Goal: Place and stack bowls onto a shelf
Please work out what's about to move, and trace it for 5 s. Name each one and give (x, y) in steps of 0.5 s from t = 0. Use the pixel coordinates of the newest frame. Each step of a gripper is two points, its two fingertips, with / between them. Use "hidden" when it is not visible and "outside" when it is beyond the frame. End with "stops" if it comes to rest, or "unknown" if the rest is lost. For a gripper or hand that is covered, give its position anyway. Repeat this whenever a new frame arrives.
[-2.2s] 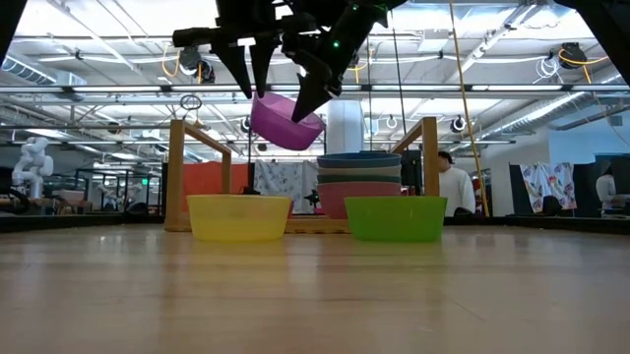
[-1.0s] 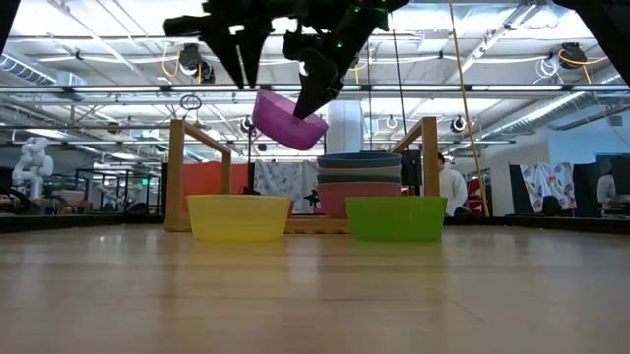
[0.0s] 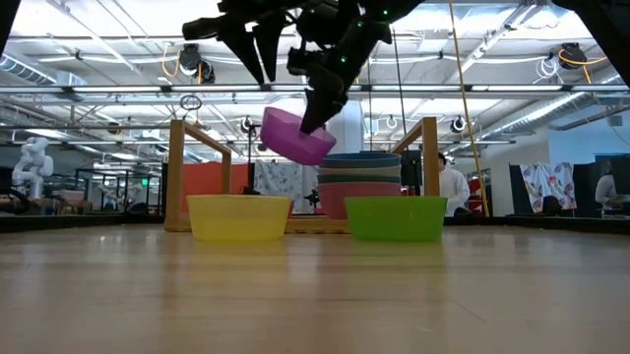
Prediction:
purple bowl: (297, 137) (290, 136) (289, 135) (289, 135) (290, 135) (292, 135) (291, 134) (285, 123) (271, 81) (280, 77) (294, 82)
robot's left gripper: (263, 85)/(273, 83) (251, 87)/(261, 85) (252, 92)/(262, 91) (253, 96)/(262, 95) (252, 101)/(261, 99) (256, 103)/(265, 101) (257, 104)/(265, 102) (251, 70)/(259, 66) (211, 56)/(218, 54) (211, 56)/(218, 54) (219, 42)/(217, 41)
robot's right gripper: (300, 135)/(300, 135) (294, 135)/(294, 135) (293, 134)/(293, 134) (293, 134)/(293, 134) (293, 134)/(293, 134) (291, 133)/(291, 133) (289, 131)/(289, 131) (290, 131)/(290, 131) (274, 90)/(274, 90) (273, 58)/(273, 58) (297, 78)/(297, 78)

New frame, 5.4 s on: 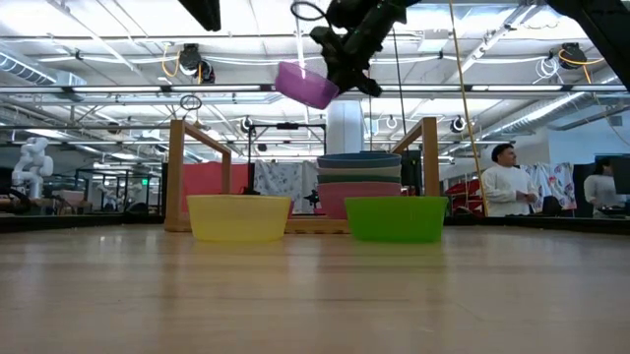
purple bowl: (306, 86) (303, 82) (299, 78) (295, 75) (292, 67) (288, 60) (285, 52) (287, 52) (289, 51) (286, 52) (283, 53)
robot's left gripper: (218, 32)/(211, 32) (239, 33)/(229, 34) (260, 36)/(251, 39) (259, 38)/(250, 41) (259, 35)/(249, 38) (258, 27)/(247, 29) (258, 28)/(247, 29) (259, 33)/(248, 34) (253, 35)/(252, 35) stops
robot's right gripper: (321, 100)/(321, 100) (320, 101)/(320, 101) (316, 98)/(316, 98) (311, 93)/(311, 93) (306, 86)/(306, 86) (301, 80)/(301, 80) (297, 76)/(297, 76) (301, 77)/(301, 77) (300, 76)/(300, 76) (287, 71)/(287, 71) (284, 67)/(286, 72)

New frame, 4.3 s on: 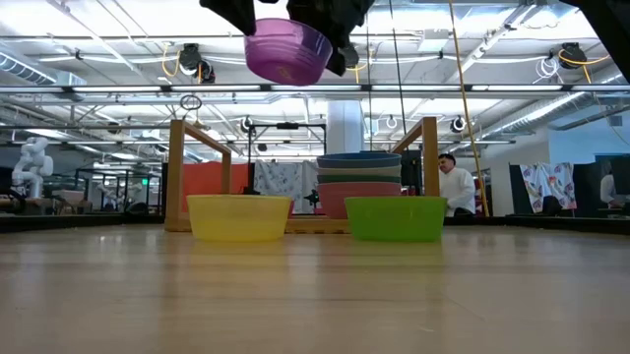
purple bowl: (287, 52) (285, 51) (282, 57) (270, 75) (267, 108) (270, 142) (267, 165) (256, 185) (256, 190) (252, 197) hidden
robot's left gripper: (253, 35)/(253, 35) (253, 36)/(253, 36) (248, 49)/(248, 49) (247, 65)/(247, 65) (259, 92)/(259, 92) (276, 129)/(276, 129) (274, 154)/(274, 154) (263, 176)/(263, 176) (266, 176)/(267, 176) (251, 187)/(252, 187) (254, 185)/(255, 185)
robot's right gripper: (293, 73)/(293, 73) (286, 70)/(286, 71) (287, 64)/(289, 69) (313, 17)/(315, 21) outside outside outside stops

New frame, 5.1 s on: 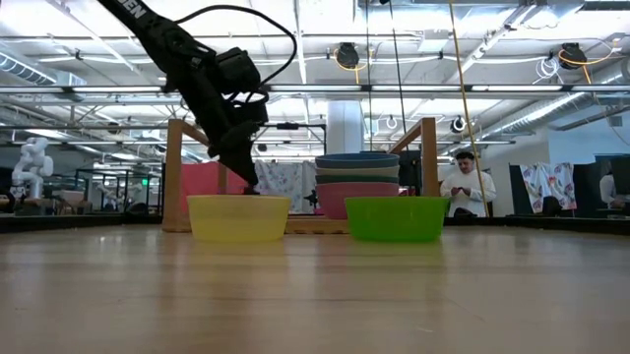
green bowl: (396, 218) (396, 218) (396, 218) (396, 218) (396, 218) (396, 218) (396, 218) (396, 218) (396, 218) (397, 209) (384, 157)
robot's left gripper: (256, 183)/(257, 183) (275, 153)/(276, 152) (219, 107)/(218, 106) (190, 104)/(187, 103) (190, 106)/(187, 105) (181, 93)/(179, 92) (167, 27)/(165, 25) (162, 14)/(160, 12) (157, 18)/(155, 16) stops
robot's right gripper: (379, 1)/(379, 1) (381, 2)/(380, 2) (423, 15)/(418, 20) (427, 6)/(420, 12) outside (427, 39)/(427, 39) (436, 118)/(431, 121) (448, 177)/(434, 178) (443, 206)/(430, 204) (418, 199)/(418, 199) (407, 139)/(407, 139)

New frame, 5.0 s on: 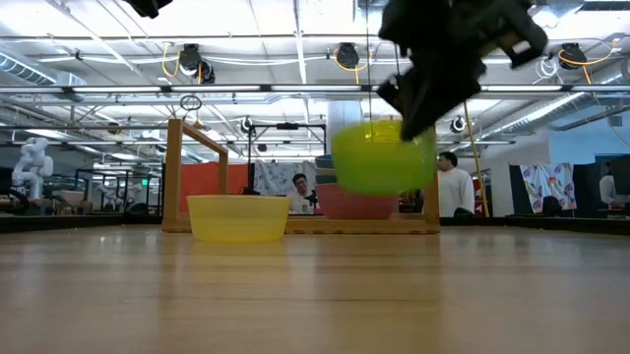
green bowl: (384, 157) (304, 79) (240, 88) (249, 119) (247, 156) (249, 181) (258, 187) (261, 198) (257, 203) stops
robot's left gripper: (157, 18)/(155, 16) (152, 21)/(150, 19) (133, 29)/(131, 27) (127, 18)/(125, 16) stops
robot's right gripper: (407, 139)/(407, 139) (312, 58)/(312, 58) (239, 74)/(239, 74) (243, 107)/(243, 107) (242, 144)/(242, 144) (245, 173)/(245, 173) (255, 179)/(255, 179) (258, 193)/(258, 193) (249, 189)/(249, 188) (249, 103)/(250, 103) outside

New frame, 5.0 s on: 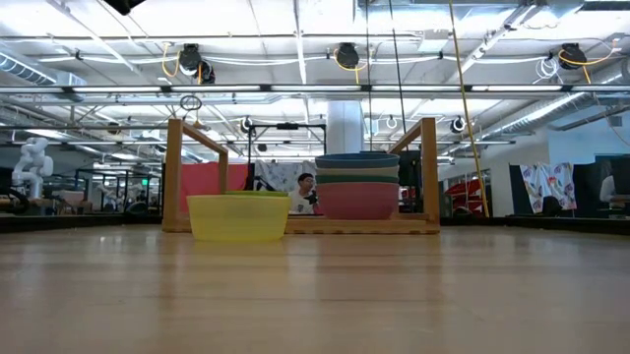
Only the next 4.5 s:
robot's left gripper: (127, 15)/(125, 13) (161, 52)/(153, 46) (218, 111)/(208, 108) (218, 148)/(205, 145) (232, 176)/(220, 174) (242, 177)/(232, 176) (236, 180)/(229, 177) (223, 199)/(216, 198) (213, 219)/(204, 219) (228, 216)/(228, 216)

